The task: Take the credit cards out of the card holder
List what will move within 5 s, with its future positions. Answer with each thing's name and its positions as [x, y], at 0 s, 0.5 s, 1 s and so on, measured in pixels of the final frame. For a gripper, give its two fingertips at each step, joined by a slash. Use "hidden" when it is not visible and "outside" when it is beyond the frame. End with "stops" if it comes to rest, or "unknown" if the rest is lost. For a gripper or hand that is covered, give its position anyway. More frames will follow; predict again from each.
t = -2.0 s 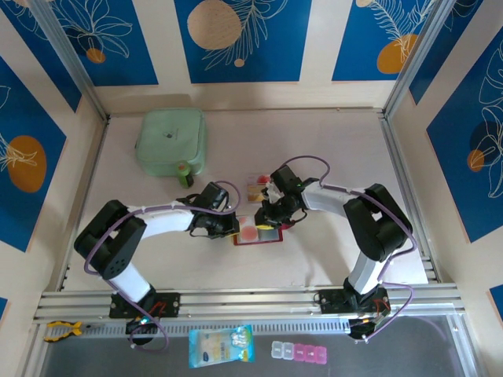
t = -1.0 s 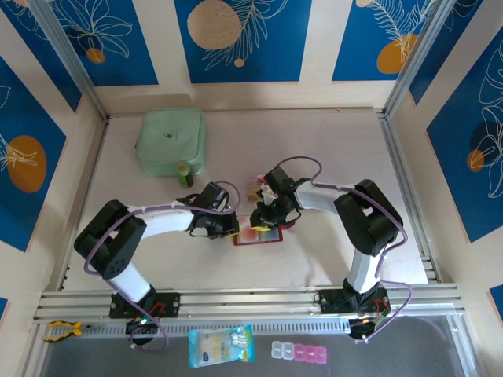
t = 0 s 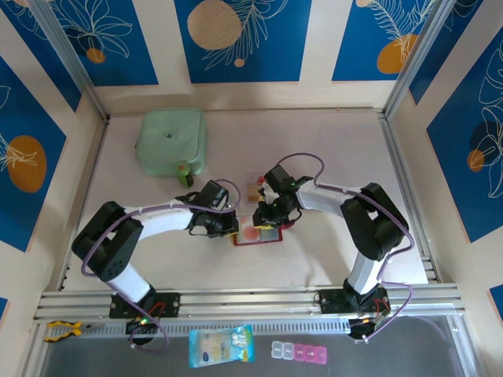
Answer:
red and white card: [249, 229] [250, 229] [250, 229] [250, 229] [250, 229] [250, 229] [249, 229] [259, 229] stops
robot's right gripper: [257, 226]/[261, 226] [257, 225]/[261, 225] [258, 225]/[262, 226] [256, 226]/[260, 227] [257, 227]/[262, 228] [256, 227]/[259, 227] [258, 226]/[258, 226] [266, 225]/[266, 225] stops

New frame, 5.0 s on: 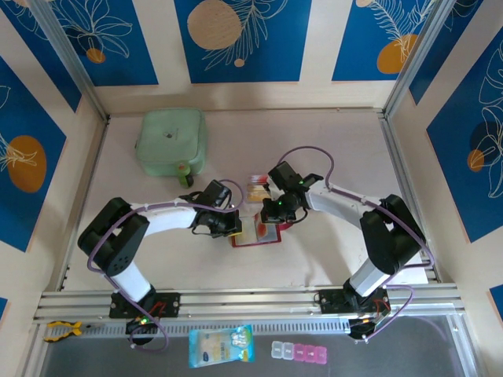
red and white card: [261, 226] [266, 213] [266, 191] [267, 174] [264, 175] [260, 179] stops
robot's right gripper: [265, 221]/[265, 221] [269, 209]/[269, 209] [274, 191]/[274, 191] [271, 171]/[271, 171] [268, 171]/[268, 171] [268, 174]/[268, 172] [266, 176]/[266, 175] [258, 200]/[259, 199] [253, 212]/[254, 212] [250, 218]/[251, 218] [246, 226]/[253, 227]

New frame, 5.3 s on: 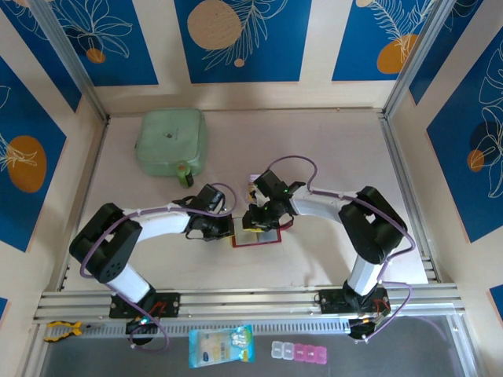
robot's left gripper: [232, 234]/[232, 234] [232, 234]/[232, 234] [232, 234]/[232, 233] [232, 230]/[232, 230] [236, 225]/[242, 223] [243, 228]/[249, 226] [248, 226]/[251, 225] [254, 221]/[260, 218] [264, 220]/[270, 218] [269, 224]/[277, 221] [264, 228]/[272, 225]
robot's right gripper: [246, 228]/[251, 229] [247, 232]/[252, 232] [252, 230]/[257, 231] [255, 230]/[259, 231] [259, 229]/[261, 230] [260, 229]/[262, 230] [260, 229]/[262, 230] [271, 213]/[276, 215] [294, 216]/[301, 218] [290, 220]/[296, 222] [287, 224]/[288, 225]

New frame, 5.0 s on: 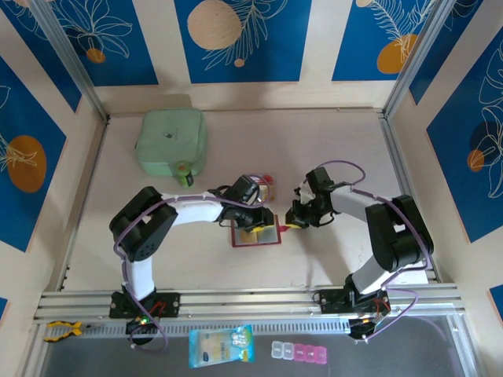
red card holder: [256, 231] [250, 233] stops
gold card: [248, 232] [242, 234] stops
robot's left gripper: [264, 228]/[273, 225] [255, 231]/[264, 229] [245, 219]/[254, 217] [227, 230]/[231, 229] [230, 230]/[231, 230] [229, 234]/[229, 234] stops
robot's right gripper: [287, 224]/[288, 225] [279, 228]/[279, 228] [279, 227]/[281, 228] [279, 218]/[283, 218] [263, 223]/[267, 224] [251, 230]/[254, 230] [248, 233]/[252, 233] [246, 233]/[251, 234] [244, 232]/[249, 233] [246, 232]/[247, 232] [249, 231]/[249, 231]

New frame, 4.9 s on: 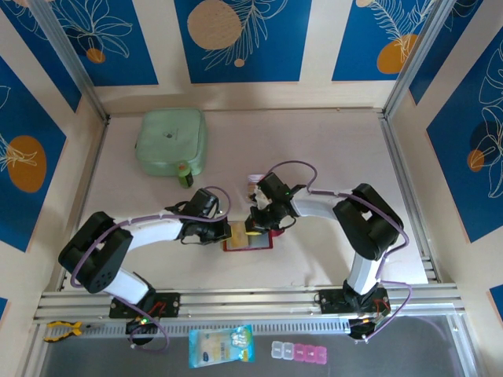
gold card: [240, 235] [246, 233] [253, 233] [253, 233] [249, 234] [249, 234] [253, 233] [252, 233] [252, 233] [253, 230] [260, 215]
robot's right gripper: [248, 231]/[248, 232] [255, 229]/[255, 229] [260, 228]/[260, 228] [259, 227]/[259, 227] [254, 230]/[256, 230] [254, 229]/[254, 229] [258, 227]/[258, 227] [254, 228]/[256, 228] [255, 229]/[255, 229] [255, 229]/[256, 229] [263, 212]/[263, 212]

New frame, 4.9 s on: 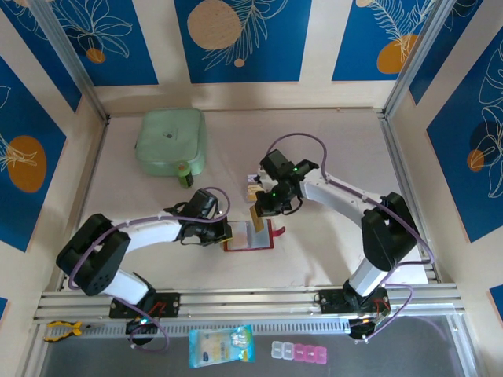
gold card: [257, 218] [272, 202] [268, 185] [265, 185] [262, 189] [261, 191] [261, 191] [261, 191] [261, 191] hidden hidden
robot's left gripper: [231, 236]/[231, 236] [225, 231]/[227, 231] [216, 223]/[219, 222] [212, 222]/[216, 221] [211, 224]/[215, 223] [217, 228]/[219, 227] [223, 231]/[223, 231] [224, 236]/[225, 236] stops
robot's right gripper: [260, 215]/[261, 215] [273, 201]/[273, 200] [271, 182]/[271, 182] [267, 181]/[267, 181] [266, 186]/[266, 183] [260, 184]/[261, 183] [251, 202]/[251, 202] [250, 208]/[251, 208] [244, 222]/[249, 222] [237, 230]/[244, 231] [234, 232]/[240, 233]

